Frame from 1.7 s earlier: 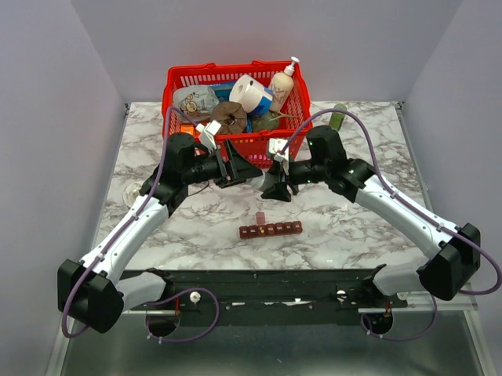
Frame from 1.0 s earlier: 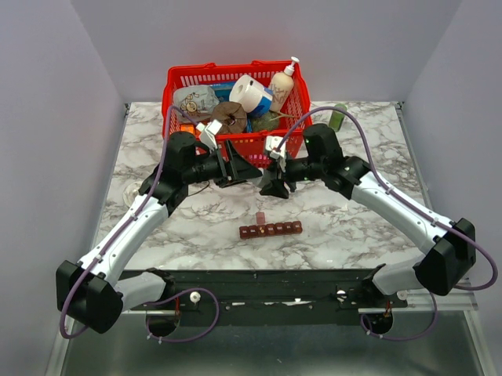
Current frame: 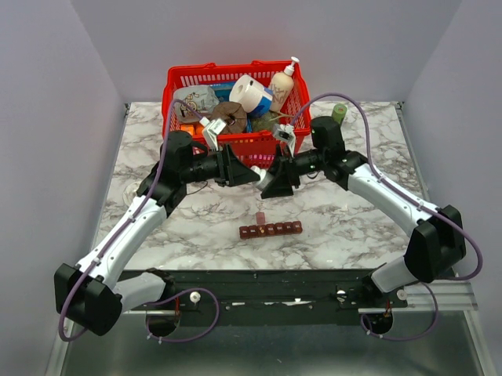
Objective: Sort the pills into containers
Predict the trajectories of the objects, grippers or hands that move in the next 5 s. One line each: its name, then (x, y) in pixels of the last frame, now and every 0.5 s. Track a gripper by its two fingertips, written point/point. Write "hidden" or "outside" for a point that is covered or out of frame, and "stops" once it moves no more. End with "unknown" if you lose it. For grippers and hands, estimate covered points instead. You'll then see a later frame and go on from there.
white-capped pill bottle: (264, 179) (263, 180) (262, 178) (262, 174) (262, 174) (262, 176) (260, 183) (259, 190) (258, 189) (257, 181) (258, 179)
robot's left gripper: (255, 175)/(260, 176) (250, 173)/(263, 176) (243, 170)/(257, 169) (245, 171)/(258, 165) (247, 168)/(258, 164) (253, 168)/(258, 166) (251, 175)/(257, 174) (252, 177)/(259, 179) (253, 175)/(262, 178) (239, 157)/(251, 159) (237, 162)/(250, 163)
robot's right gripper: (261, 196)/(259, 186) (258, 194)/(254, 185) (260, 191)/(259, 178) (259, 188)/(260, 171) (260, 186)/(261, 169) (259, 189)/(260, 171) (256, 199)/(255, 184) (255, 204)/(250, 196) (258, 205)/(250, 197) (255, 197)/(251, 184) (256, 193)/(257, 177)

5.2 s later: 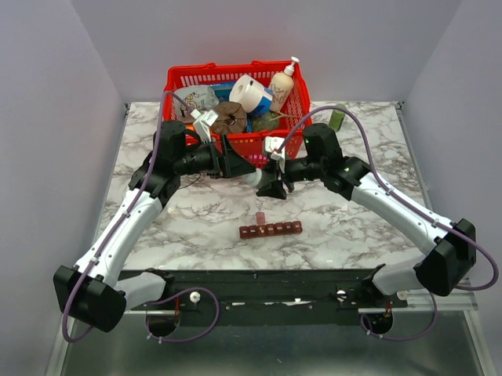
white-capped pill bottle: (259, 179) (261, 179) (263, 182) (262, 192) (260, 201) (257, 201) (253, 189) (253, 185) (253, 180) (254, 179) (256, 183)
robot's left gripper: (243, 167)/(255, 167) (248, 170)/(256, 170) (251, 174)/(257, 175) (251, 183)/(256, 185) (251, 189)/(253, 195) (248, 181)/(255, 191) (235, 167)/(247, 170) (239, 171)/(251, 164) (240, 172)/(250, 167) (245, 173)/(250, 170) (247, 176)/(252, 174)
robot's right gripper: (256, 193)/(257, 176) (257, 191)/(258, 174) (258, 194)/(260, 177) (257, 206)/(256, 192) (257, 217)/(251, 209) (257, 217)/(249, 208) (254, 201)/(252, 185) (254, 196)/(255, 178) (254, 191)/(256, 174) (253, 190)/(255, 172) (254, 197)/(254, 182)

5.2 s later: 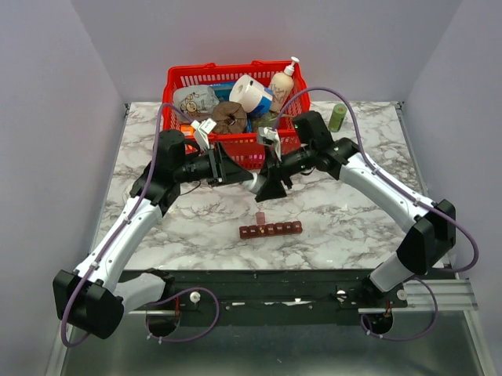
white-capped pill bottle: (257, 184) (256, 190) (252, 184) (251, 176) (252, 176) (254, 175) (255, 178) (258, 195) (252, 195) (249, 185) (251, 182)
robot's left gripper: (248, 177)/(253, 175) (249, 178)/(254, 178) (245, 171)/(253, 170) (229, 162)/(244, 161) (231, 163)/(245, 158) (239, 170)/(252, 165) (244, 172)/(251, 170) (250, 183)/(252, 188) (242, 170)/(248, 187) (231, 172)/(244, 171) (243, 174)/(249, 173)
robot's right gripper: (255, 199)/(253, 187) (255, 204)/(249, 200) (253, 202)/(245, 196) (253, 191)/(251, 175) (252, 189)/(255, 172) (252, 188)/(255, 171) (252, 190)/(255, 173) (252, 210)/(252, 196) (248, 212)/(245, 198) (250, 196)/(250, 179) (250, 195)/(251, 178)

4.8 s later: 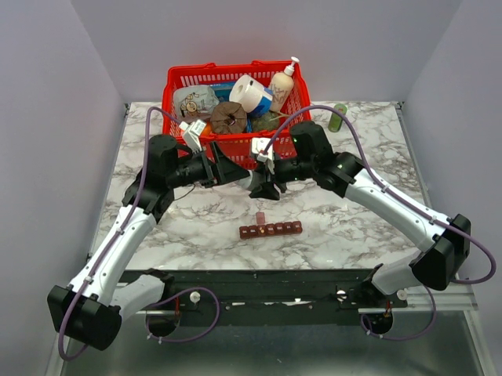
white-capped pill bottle: (251, 181) (251, 183) (247, 198) (246, 193) (248, 192) (250, 191) (251, 190) (279, 187) (333, 178) (327, 179) (326, 183)
robot's left gripper: (237, 175)/(249, 172) (245, 176)/(250, 176) (247, 180)/(250, 184) (236, 173)/(246, 179) (234, 184)/(244, 188) (239, 185)/(244, 187) (239, 183)/(244, 185) (260, 179)/(268, 181) (326, 167)/(335, 172) (323, 171)/(331, 178) (323, 177)/(331, 184)
robot's right gripper: (249, 195)/(250, 177) (250, 198)/(251, 182) (248, 214)/(245, 202) (248, 210)/(244, 196) (247, 208)/(245, 194) (247, 207)/(245, 193) (251, 206)/(248, 180) (316, 151)/(333, 129) (377, 130)/(407, 123) (385, 128)/(417, 124) (381, 130)/(412, 125)

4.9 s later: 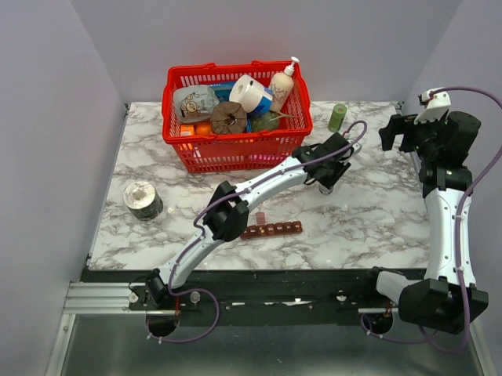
robot's left gripper: (323, 177)/(331, 183) (322, 173)/(336, 184) (296, 164)/(312, 180) (242, 223)/(244, 247) (243, 220)/(244, 241) (245, 223)/(246, 239) (246, 228)/(246, 240) stops
robot's right gripper: (382, 129)/(412, 125) (379, 131)/(409, 126) (364, 146)/(389, 129) (302, 229)/(297, 200) (277, 214)/(277, 205) (272, 207)/(272, 206) (267, 209)/(268, 208) (265, 212)/(266, 211) (265, 211)/(266, 210) (260, 218)/(261, 217) (263, 224)/(264, 223)

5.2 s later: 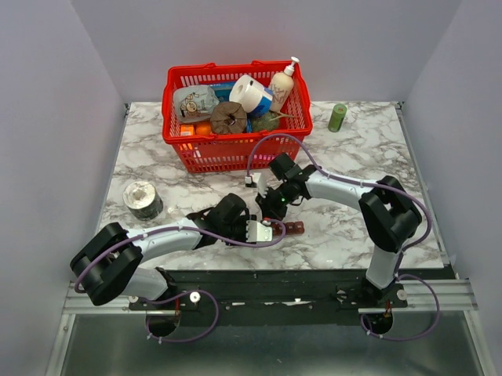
robot's left gripper: (247, 227)/(247, 239) (247, 227)/(247, 239) (247, 228)/(247, 239) (247, 228)/(247, 239) (247, 228)/(247, 239) (247, 228)/(247, 239) (247, 228)/(247, 239) (247, 228)/(247, 239) (248, 215)/(250, 235) (235, 195)/(248, 221) (194, 144)/(223, 152)
robot's right gripper: (263, 225)/(263, 225) (263, 230)/(263, 230) (264, 230)/(264, 230) (263, 228)/(263, 228) (262, 225)/(262, 225) (264, 227)/(264, 227) (261, 224)/(261, 224) (262, 230)/(262, 230) (268, 213)/(268, 211) (288, 201)/(291, 184) (356, 136)/(387, 127)

